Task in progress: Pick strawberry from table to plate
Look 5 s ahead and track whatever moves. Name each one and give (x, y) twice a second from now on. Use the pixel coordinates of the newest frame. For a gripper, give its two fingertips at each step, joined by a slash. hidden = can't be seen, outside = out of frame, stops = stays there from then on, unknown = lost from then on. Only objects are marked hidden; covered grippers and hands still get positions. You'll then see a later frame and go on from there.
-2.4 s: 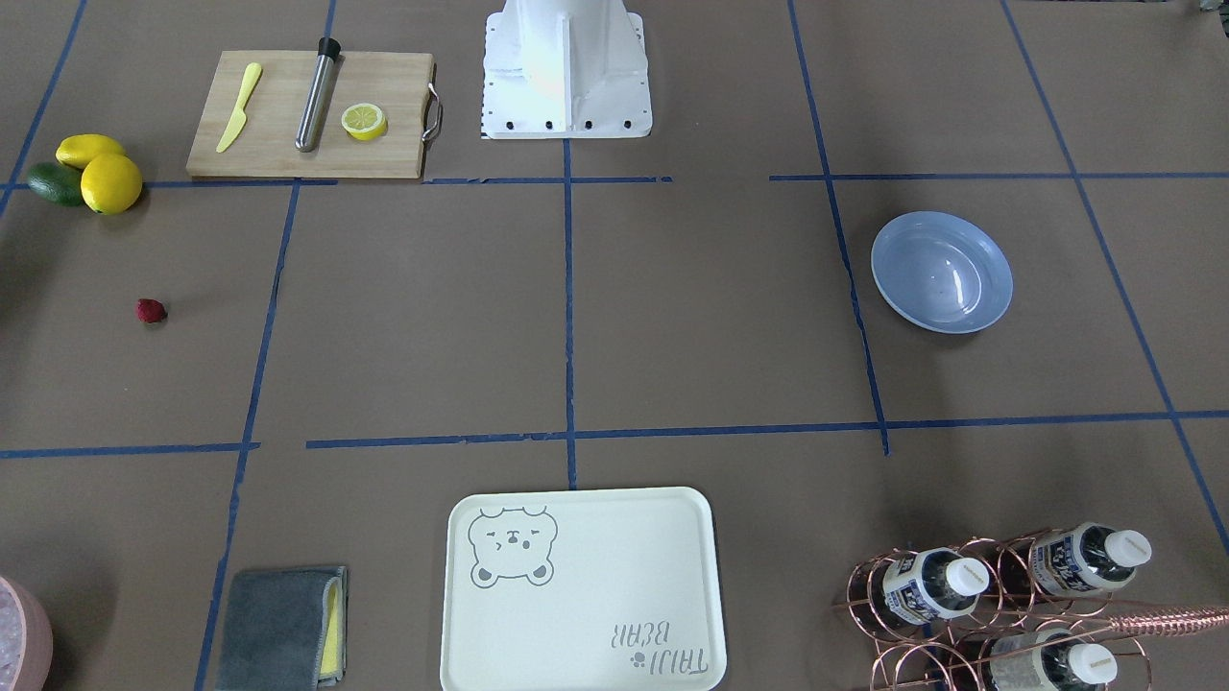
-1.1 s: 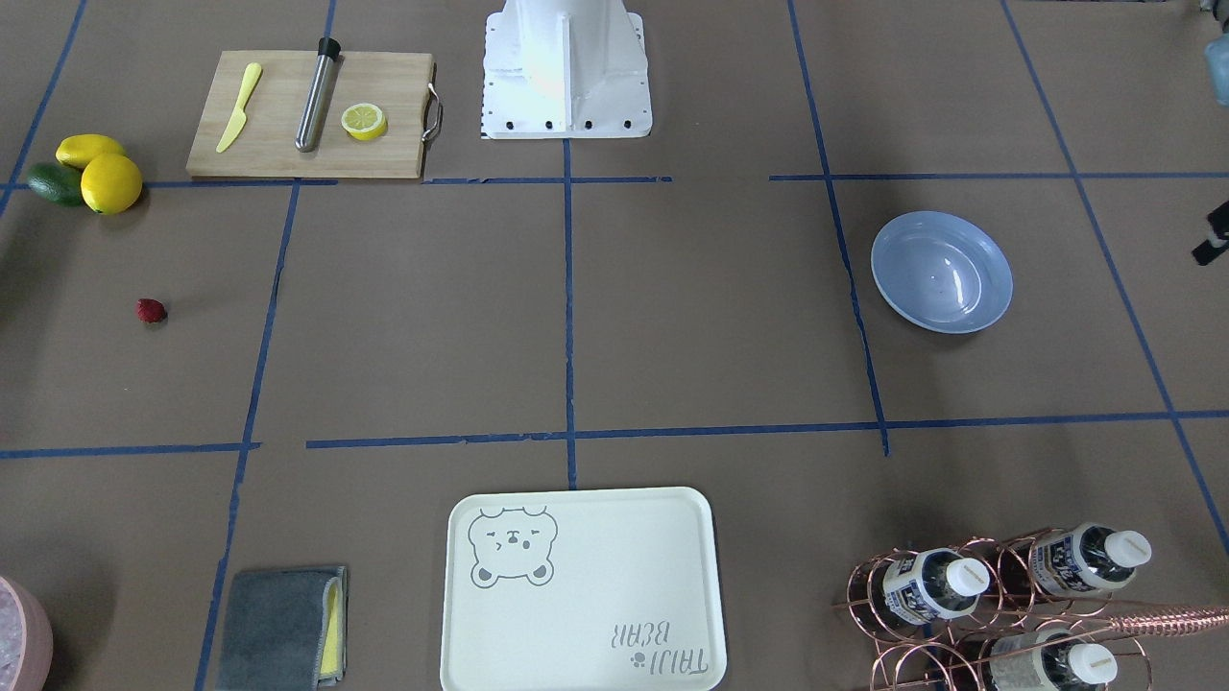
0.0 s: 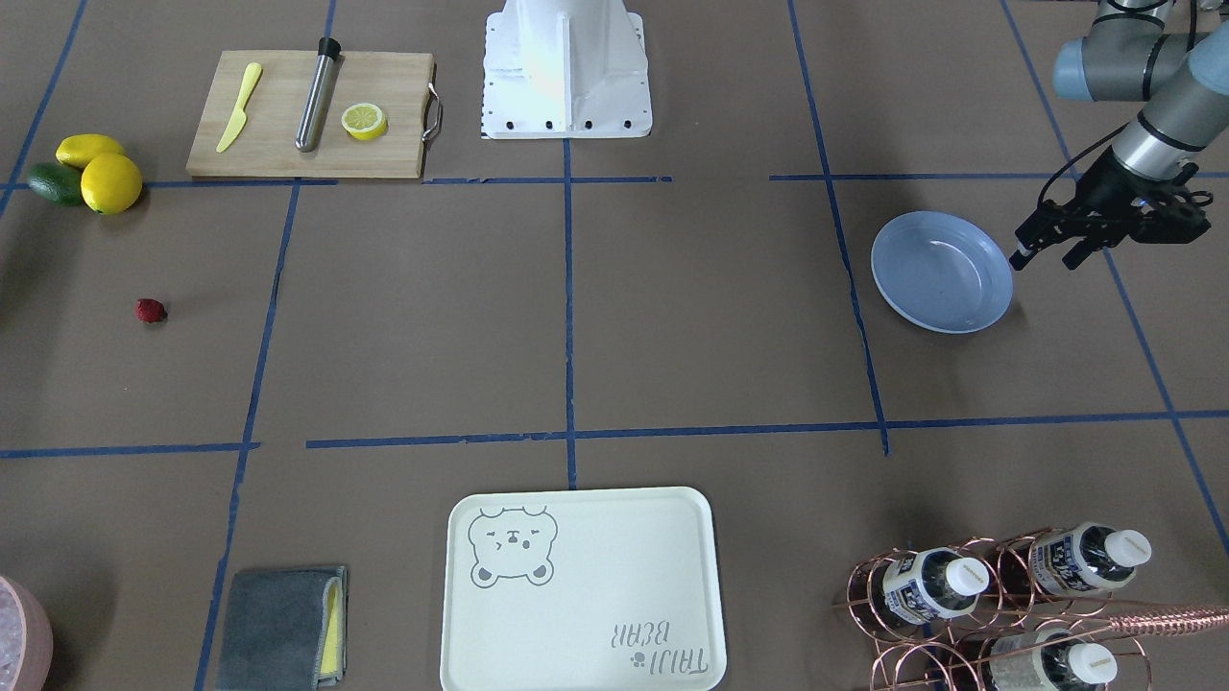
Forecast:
blue plate: (941, 271) (941, 271) (943, 271) (946, 271) (932, 275) (833, 282) (734, 289) (637, 296) (594, 292) (566, 290) (564, 292)
robot's left gripper: (1064, 268)/(1013, 268) (1042, 273)/(995, 275) (1029, 274)/(990, 276) (1007, 278)/(998, 278) (993, 264)/(988, 264) (990, 250)/(987, 250) (888, 292)/(885, 292) (714, 274)/(711, 274) (649, 269)/(646, 269) (629, 265)/(626, 266) (654, 258)/(615, 265)
robot's right gripper: outside outside outside outside outside outside outside (74, 288)/outside (121, 295)/(44, 302) (133, 298)/(58, 305) (146, 296)/(72, 304)

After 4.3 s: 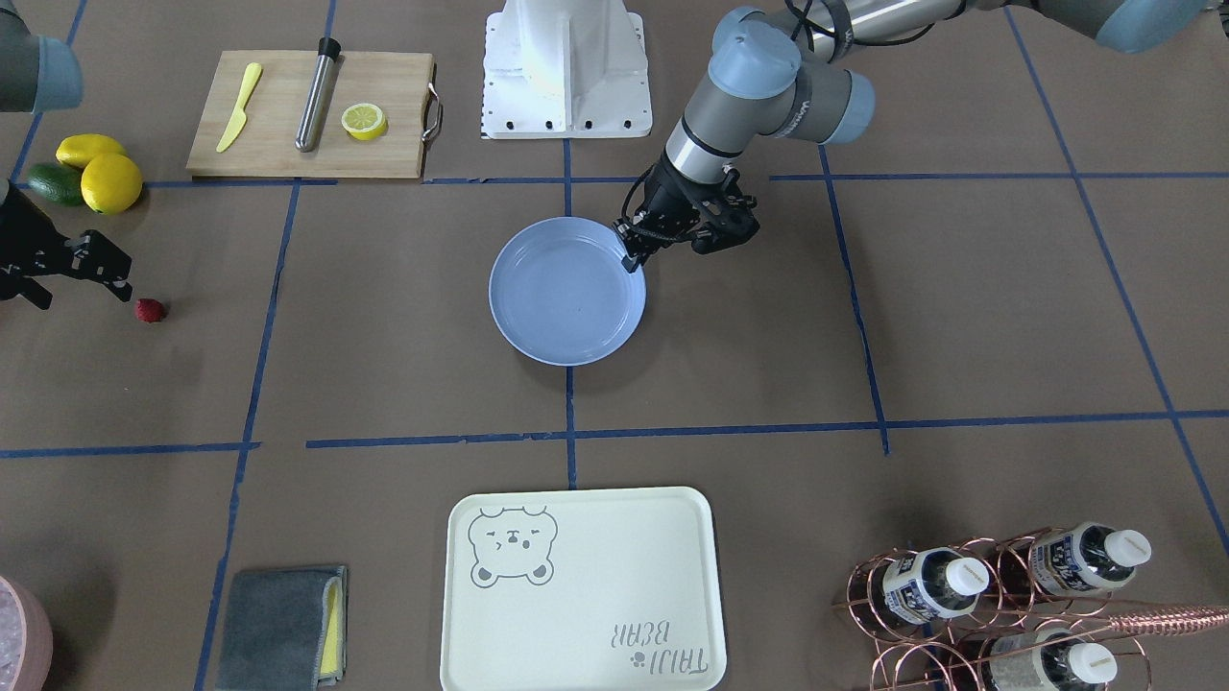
red strawberry: (150, 309) (150, 309) (150, 309) (150, 309) (150, 309) (158, 305) (193, 298) hidden hidden hidden hidden
robot's left gripper: (631, 266)/(628, 266) (640, 260)/(614, 265) (681, 261)/(626, 270) (691, 268)/(636, 277) (694, 270)/(639, 279) (701, 273)/(646, 284) (786, 306)/(722, 316) (937, 344)/(861, 349) (1096, 355)/(1009, 355) (1190, 350)/(1095, 347) (1198, 352)/(1103, 349)
robot's right gripper: (130, 298)/(55, 305) (138, 297)/(65, 305) (169, 298)/(97, 305) (183, 310)/(115, 317) (171, 317)/(131, 321) (170, 314)/(147, 317) (217, 303)/(192, 308) (348, 292)/(322, 296) (480, 282)/(456, 284) (543, 296)/(521, 298) (565, 300)/(544, 302)

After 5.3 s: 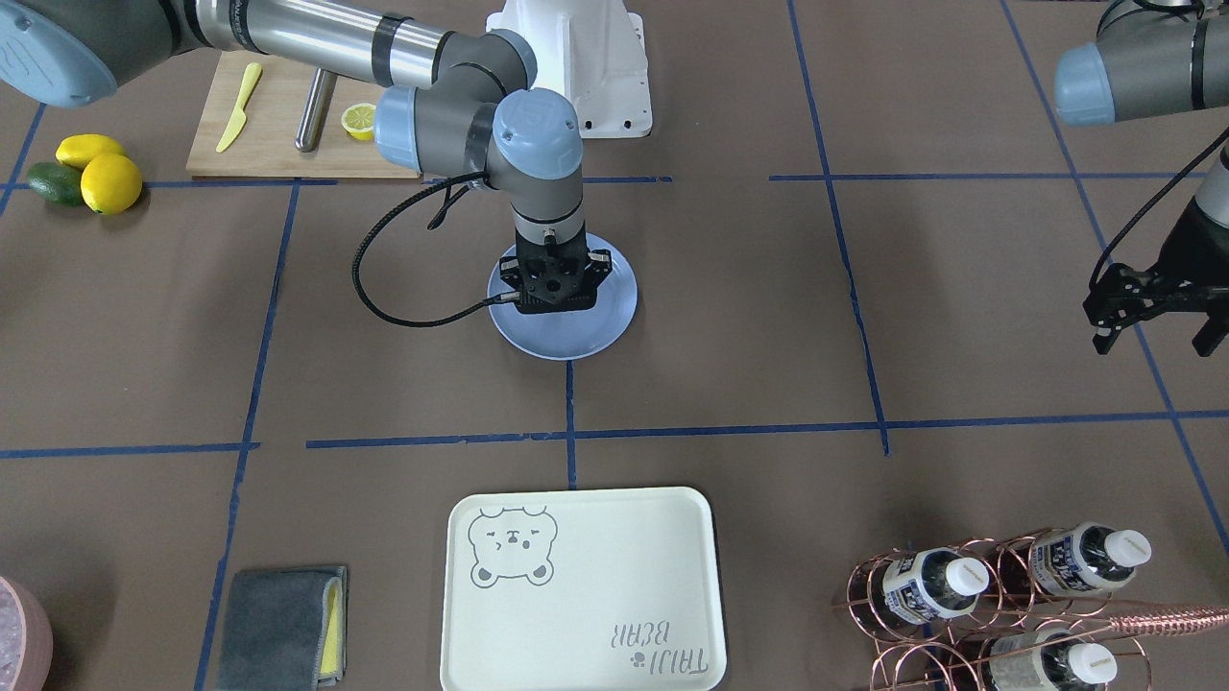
robot's left gripper: (1199, 352)/(1104, 349) (1199, 352)/(1104, 349) (1199, 347)/(1106, 344) outside/(1193, 322) outside outside outside outside outside outside outside
robot's right gripper: (571, 305)/(550, 307) (581, 303)/(544, 306) (552, 294)/(477, 296) (333, 294)/(238, 302) (40, 280)/outside outside outside outside outside outside outside

